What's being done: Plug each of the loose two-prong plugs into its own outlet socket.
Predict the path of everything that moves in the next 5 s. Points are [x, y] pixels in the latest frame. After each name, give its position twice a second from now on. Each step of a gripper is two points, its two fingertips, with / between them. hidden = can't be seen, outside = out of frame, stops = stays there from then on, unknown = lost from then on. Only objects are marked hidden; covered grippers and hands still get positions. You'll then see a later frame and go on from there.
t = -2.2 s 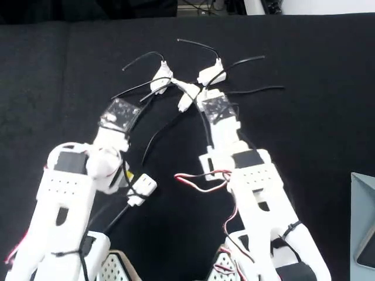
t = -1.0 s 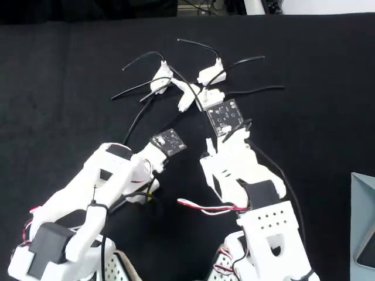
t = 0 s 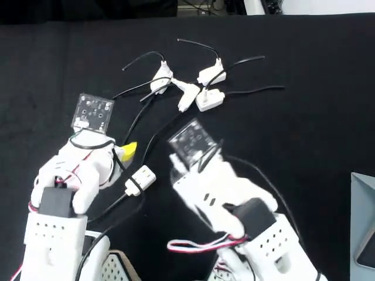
white two-prong plug with black cord: [178, 164] [168, 178] [167, 178] [162, 178] [157, 174] [151, 171] [147, 168] [146, 167] [146, 171] [146, 176] [146, 177]
left gripper: [137, 143]/[108, 136] [158, 165]/[126, 151] [160, 170]/[127, 154] [141, 163]/[106, 153] [127, 158]/[90, 152] [112, 153]/[74, 152] [101, 149]/[61, 151] stops
right gripper: [173, 170]/[183, 163] [161, 185]/[171, 176] [161, 184]/[170, 175] [153, 181]/[165, 174] [149, 178]/[160, 170] [145, 175]/[155, 167] [141, 172]/[150, 164] [139, 170]/[150, 163] [141, 174]/[150, 167] [142, 178]/[151, 171] [143, 179]/[152, 173]

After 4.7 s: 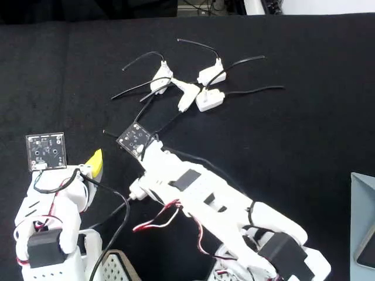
white outlet socket with black cord: [141, 187] [143, 187] [145, 189] [146, 191] [147, 193] [149, 193] [151, 191] [153, 190] [147, 168] [140, 134] [139, 123]
white two-prong plug with black cord: [146, 177] [147, 177] [148, 179] [150, 182] [151, 186] [153, 185] [155, 183] [157, 181] [151, 160] [144, 126] [142, 114]
left gripper: [101, 149]/[61, 151] [101, 150]/[62, 151] [102, 150]/[62, 151] [102, 150]/[62, 151] [102, 150]/[62, 151] [118, 167]/[85, 161] [137, 188]/[114, 175] [153, 204]/[140, 185] [153, 177]/[141, 162] [148, 142]/[134, 129] [142, 133]/[124, 120]
right gripper: [142, 179]/[151, 173] [144, 180]/[152, 173] [145, 181]/[153, 173] [146, 182]/[155, 174] [146, 183]/[156, 175] [162, 177]/[174, 170] [182, 168]/[197, 162] [199, 161]/[216, 155] [200, 160]/[217, 155] stops

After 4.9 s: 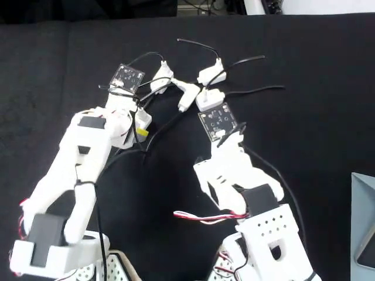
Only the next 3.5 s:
left gripper: [147, 134]/[129, 119] [122, 130]/[103, 120] [97, 132]/[77, 136] [103, 158]/[91, 159] [105, 167]/[96, 166] [104, 171]/[96, 170] [102, 175]/[96, 173] [101, 177]/[96, 176]
right gripper: [199, 158]/[216, 154] [200, 155]/[220, 150] [220, 152]/[247, 150] [214, 173]/[233, 169] [224, 188]/[233, 185] stops

